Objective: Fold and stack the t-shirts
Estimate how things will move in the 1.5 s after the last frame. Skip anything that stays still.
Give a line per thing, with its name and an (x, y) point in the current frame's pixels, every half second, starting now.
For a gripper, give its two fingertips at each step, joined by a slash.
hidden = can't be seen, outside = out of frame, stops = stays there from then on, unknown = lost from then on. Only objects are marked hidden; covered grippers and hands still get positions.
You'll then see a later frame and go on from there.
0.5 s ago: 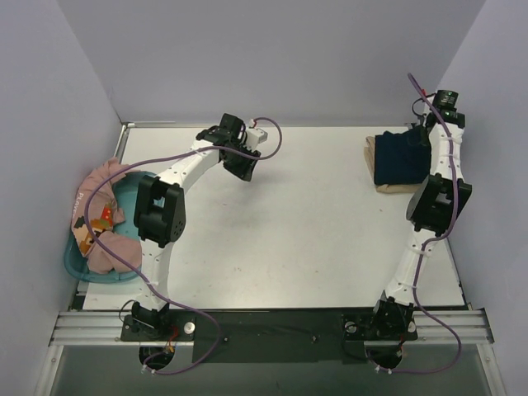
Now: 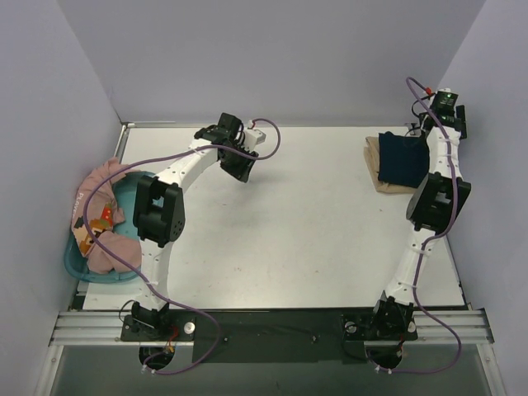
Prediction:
robot's left gripper: (238, 175)/(247, 181) (228, 166)/(238, 173) (188, 211)/(201, 217) (166, 223)/(181, 224)
robot's right gripper: (436, 141)/(460, 137) (396, 138)/(425, 134) (356, 191)/(387, 194) (350, 208)/(379, 211)

